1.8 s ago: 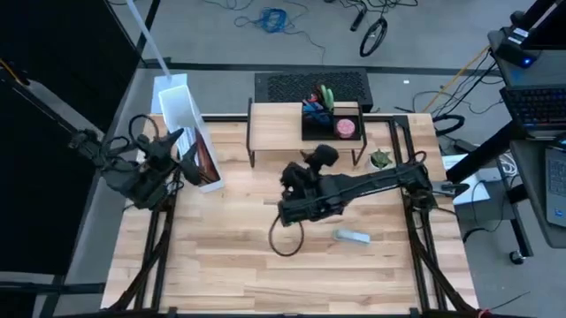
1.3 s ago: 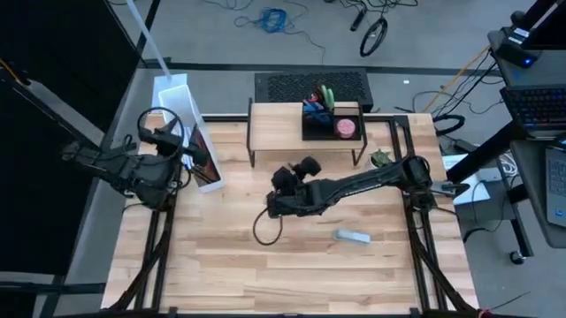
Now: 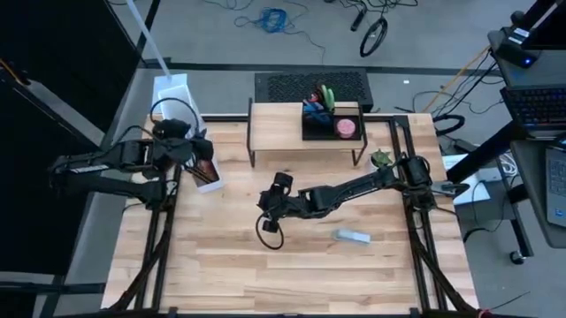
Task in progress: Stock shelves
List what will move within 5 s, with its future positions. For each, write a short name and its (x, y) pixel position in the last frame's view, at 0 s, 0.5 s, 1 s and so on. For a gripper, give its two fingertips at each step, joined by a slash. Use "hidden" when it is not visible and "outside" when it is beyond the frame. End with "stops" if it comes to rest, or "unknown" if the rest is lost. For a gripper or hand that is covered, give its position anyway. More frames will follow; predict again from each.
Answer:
white file holder with books: (191, 140) (191, 140) (191, 140) (191, 140) (191, 140) (191, 140) (191, 140) (190, 140) (189, 143) (199, 145) (208, 145)
left gripper: (187, 125)/(205, 131) (182, 117)/(198, 123) (177, 121)/(192, 126) (173, 128)/(188, 130) (172, 130)/(187, 132) (171, 133)/(186, 136) (175, 142)/(189, 144) (178, 147)/(188, 149) (182, 148)/(187, 150) (187, 148)/(193, 149) (191, 145)/(195, 146)

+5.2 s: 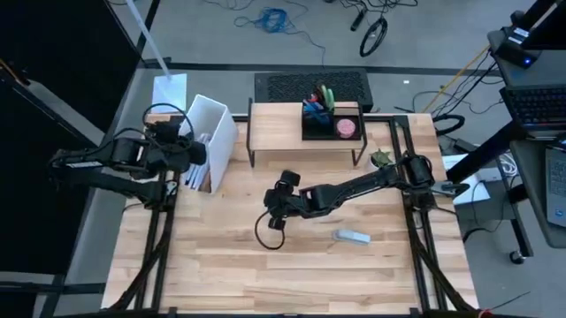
white file holder with books: (210, 144) (210, 148) (210, 152) (210, 156) (209, 154) (210, 152) (213, 152) (215, 152) (226, 147) (241, 142) (252, 137)
left gripper: (191, 143)/(195, 145) (192, 142)/(196, 144) (194, 141)/(197, 143) (195, 140)/(198, 142) (194, 137)/(196, 139) (195, 134)/(197, 136) (199, 132)/(202, 134) (203, 129)/(206, 131) (214, 126)/(217, 127) (232, 122)/(234, 123) (242, 116)/(245, 118)
right gripper: (273, 189)/(268, 203) (265, 192)/(261, 205) (256, 196)/(253, 207) (248, 199)/(246, 209) (237, 184)/(231, 194) (229, 178)/(222, 188) (227, 184)/(219, 194) (224, 190)/(216, 199) (232, 190)/(223, 200) (247, 187)/(238, 196) (261, 181)/(251, 190)

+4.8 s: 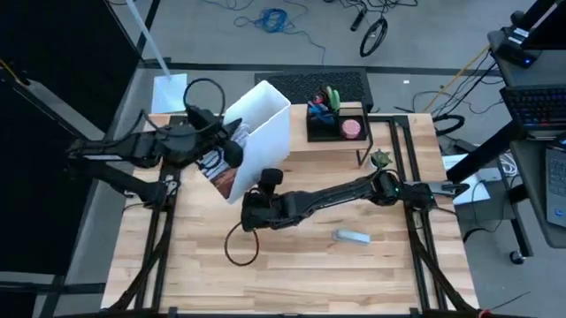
white file holder with books: (249, 139) (256, 134) (263, 130) (269, 127) (274, 119) (270, 112) (269, 109) (269, 107) stops
left gripper: (240, 117)/(242, 119) (246, 114)/(248, 116) (252, 111)/(254, 113) (256, 110)/(258, 111) (257, 104)/(260, 106) (250, 97)/(253, 99) (252, 92)/(255, 95) (253, 87)/(256, 92) (250, 85)/(255, 91) (244, 85)/(254, 93) (239, 95)/(251, 104)
right gripper: (254, 185)/(244, 194) (271, 175)/(261, 185) (289, 165)/(279, 175) (325, 168)/(315, 182) (345, 185)/(338, 197) (344, 188)/(337, 199) (343, 190)/(336, 202) (342, 192)/(335, 205) (342, 194)/(335, 206) (342, 194)/(335, 206) (336, 194)/(329, 206)

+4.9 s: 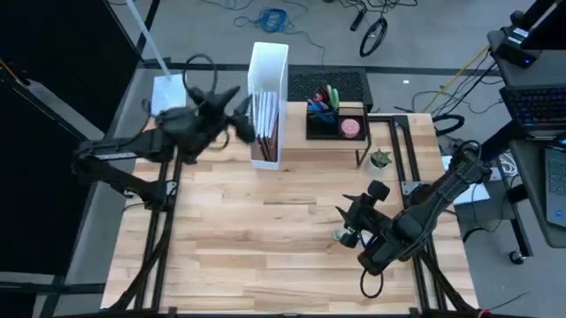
left gripper: (240, 86)/(252, 95) (238, 133)/(246, 144) (237, 180)/(240, 193) (229, 171)/(236, 183) (226, 167)/(233, 178) (226, 165)/(233, 178) (225, 165)/(233, 178) (225, 165)/(233, 178) (226, 165)/(233, 177) (233, 173)/(239, 185) (257, 186)/(262, 197)
right gripper: (342, 194)/(335, 207) (310, 192)/(305, 204) (277, 190)/(274, 201) (270, 177)/(270, 182) (270, 168)/(270, 170) (271, 165)/(271, 167) (275, 166)/(275, 168) (279, 168)/(279, 171) (313, 186)/(313, 189) (346, 207)/(346, 211) (362, 227)/(362, 233)

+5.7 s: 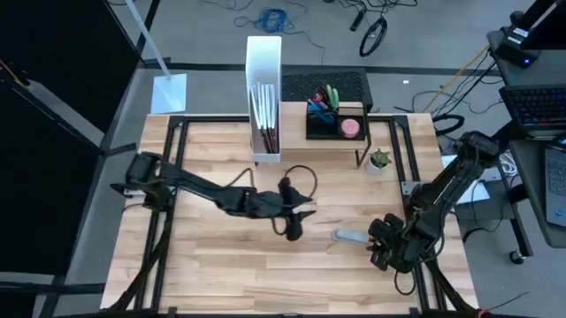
light blue stapler: (352, 237) (351, 237) (346, 240) (345, 240) (344, 240) (344, 240) (345, 240) (339, 224) (329, 200) (317, 160) (306, 145)
left gripper: (313, 200)/(317, 211) (334, 210)/(337, 222) (336, 230)/(337, 242) (333, 230)/(336, 242) (339, 238)/(343, 252) (339, 237)/(346, 252) (337, 242)/(344, 251) (329, 229)/(336, 236) (317, 207)/(325, 213) (308, 170)/(318, 173) (300, 155)/(311, 157)
right gripper: (368, 238)/(366, 248) (365, 238)/(363, 248) (357, 232)/(356, 238) (356, 232)/(356, 237) (360, 236)/(358, 242) (366, 241)/(363, 248) (367, 242)/(363, 249) (364, 238)/(360, 245) (358, 232)/(356, 239) (353, 224)/(350, 230) (352, 222)/(348, 227)

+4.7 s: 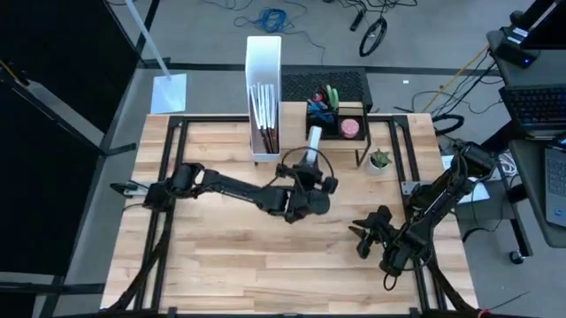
light blue stapler: (312, 147) (302, 144) (296, 136) (293, 133) stops
left gripper: (305, 156)/(316, 159) (296, 154)/(308, 156) (290, 146)/(301, 147) (287, 142)/(298, 142) (284, 145)/(302, 145) (279, 155)/(298, 156) (271, 178)/(283, 187) (255, 190)/(264, 202) (246, 188)/(255, 199) stops
right gripper: (352, 222)/(348, 227) (352, 222)/(348, 227) (352, 222)/(348, 228) (352, 222)/(348, 228) (349, 225)/(346, 232) (347, 224)/(343, 231) (333, 216)/(329, 223) (318, 185)/(316, 191) (310, 156)/(309, 159) (301, 148)/(299, 150) (297, 146)/(295, 148)

